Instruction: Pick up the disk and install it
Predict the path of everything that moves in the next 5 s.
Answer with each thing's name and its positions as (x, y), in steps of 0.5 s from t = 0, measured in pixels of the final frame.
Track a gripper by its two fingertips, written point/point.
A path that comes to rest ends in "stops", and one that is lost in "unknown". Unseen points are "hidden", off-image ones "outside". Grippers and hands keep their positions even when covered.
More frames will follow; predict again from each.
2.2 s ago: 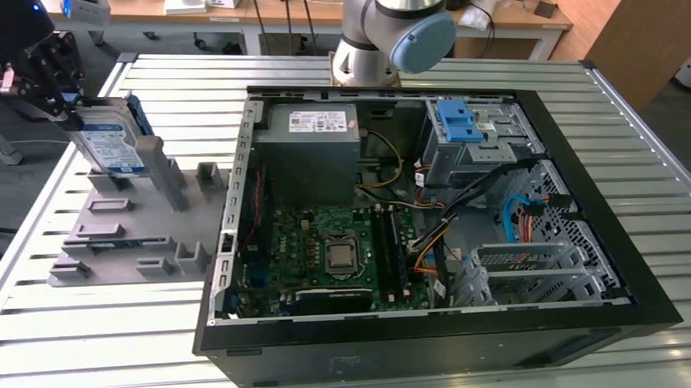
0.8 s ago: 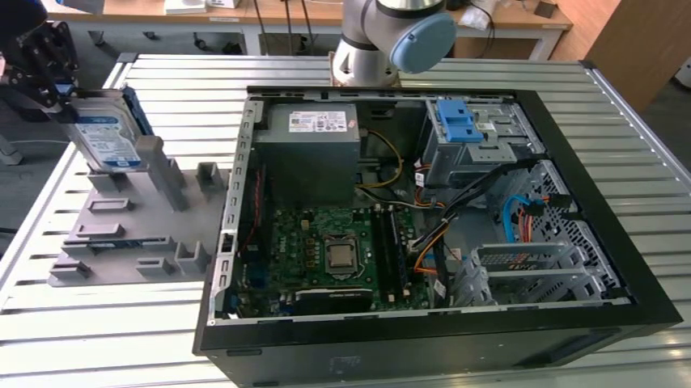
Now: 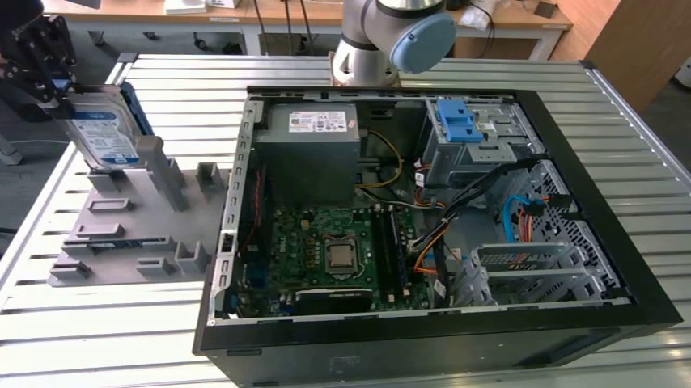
hard disk in blue caddy: (107, 127) (106, 125) (105, 123) (103, 121) (103, 120) (102, 119) (101, 117) (100, 115) (100, 114) stops
gripper: (75, 105)/(67, 118) (74, 103)/(65, 116) (72, 100)/(63, 113) (71, 99)/(62, 112) (71, 98)/(62, 111) (69, 96)/(60, 109) (68, 94)/(59, 107) (68, 93)/(58, 106) (67, 91)/(57, 104) (65, 88)/(55, 101) (64, 86)/(54, 99)

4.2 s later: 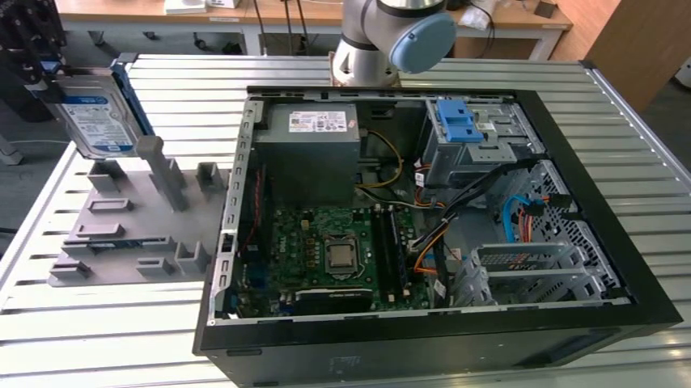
hard disk in blue caddy: (99, 113) (98, 111) (97, 108) (96, 106) (95, 104) (94, 102) (93, 100) (92, 97) (92, 95) stops
gripper: (66, 90)/(57, 103) (64, 87)/(55, 100) (63, 85)/(54, 98) (61, 82)/(52, 95) (60, 79)/(50, 92) (58, 77)/(48, 89) (57, 74)/(47, 87) (56, 72)/(45, 84) (54, 70)/(44, 82) stops

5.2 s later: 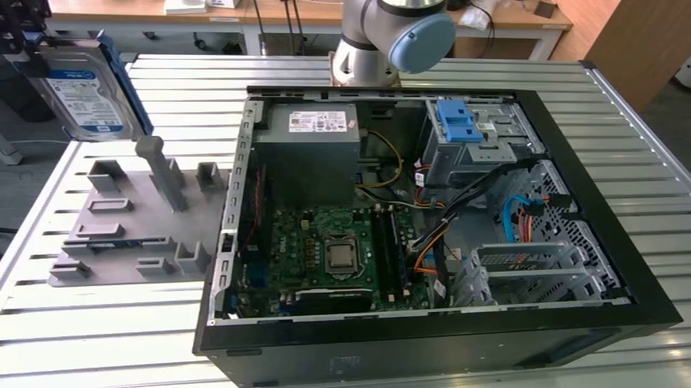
hard disk in blue caddy: (90, 91) (89, 88) (89, 85) (87, 82) (86, 80) (84, 78) (83, 75) (82, 73) (80, 70) (78, 68) (77, 65)
gripper: (51, 64)/(41, 77) (50, 61)/(39, 74) (49, 59)/(38, 72) (47, 57)/(37, 69) (46, 54)/(35, 66) (44, 51)/(34, 64) (43, 49)/(32, 61) (41, 45)/(30, 58) (40, 43)/(29, 55) stops

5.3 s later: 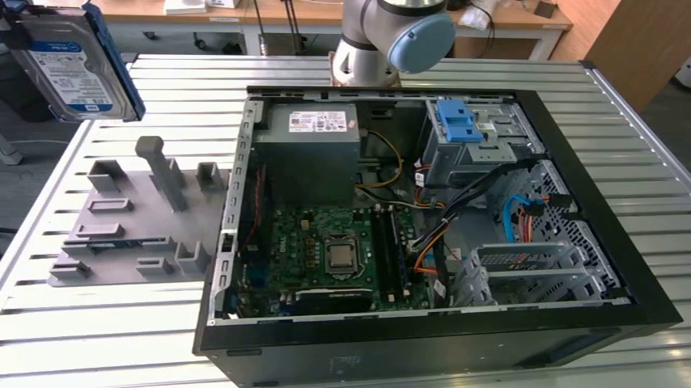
hard disk in blue caddy: (77, 64) (75, 61) (74, 59) (72, 56) (68, 48) (64, 39) (60, 31) (56, 23) (53, 18) stops
gripper: (36, 37)/(24, 49) (34, 34)/(22, 46) (32, 31)/(20, 43) (30, 27)/(18, 40) (25, 19)/(12, 31) (18, 9)/(4, 21) (12, 0)/outside outside outside stops

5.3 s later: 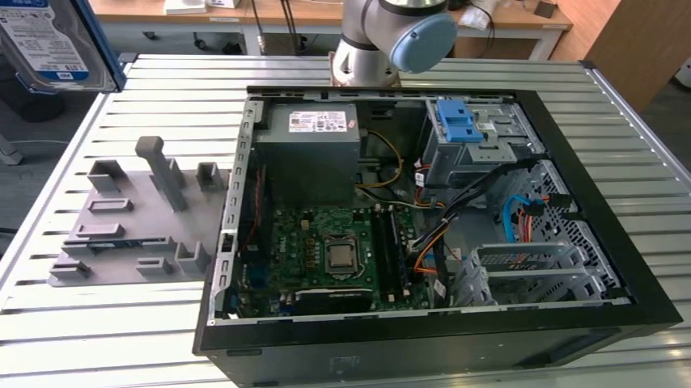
hard disk in blue caddy: (49, 24) (43, 29) (39, 35) (39, 38) (42, 39) (47, 39) (51, 38) (47, 29) (45, 26) (46, 26) (52, 26)

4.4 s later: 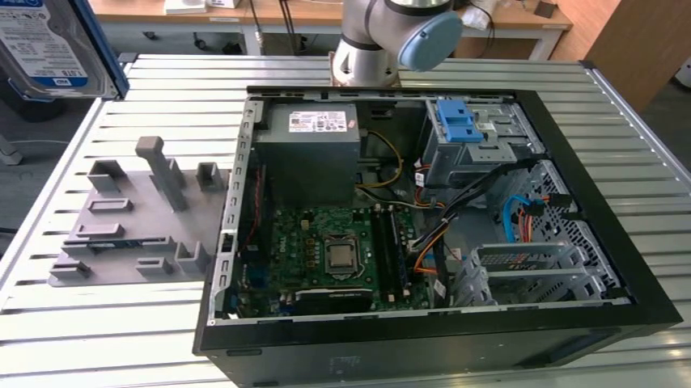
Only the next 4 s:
hard disk in blue caddy: (44, 26) (51, 26) (58, 26) (66, 27) (74, 29) (82, 29) (91, 30) (98, 31) (103, 31)
gripper: outside outside outside outside outside/(4, 5) outside/(13, 5) outside/(21, 6) outside/(30, 7) outside/(40, 8)

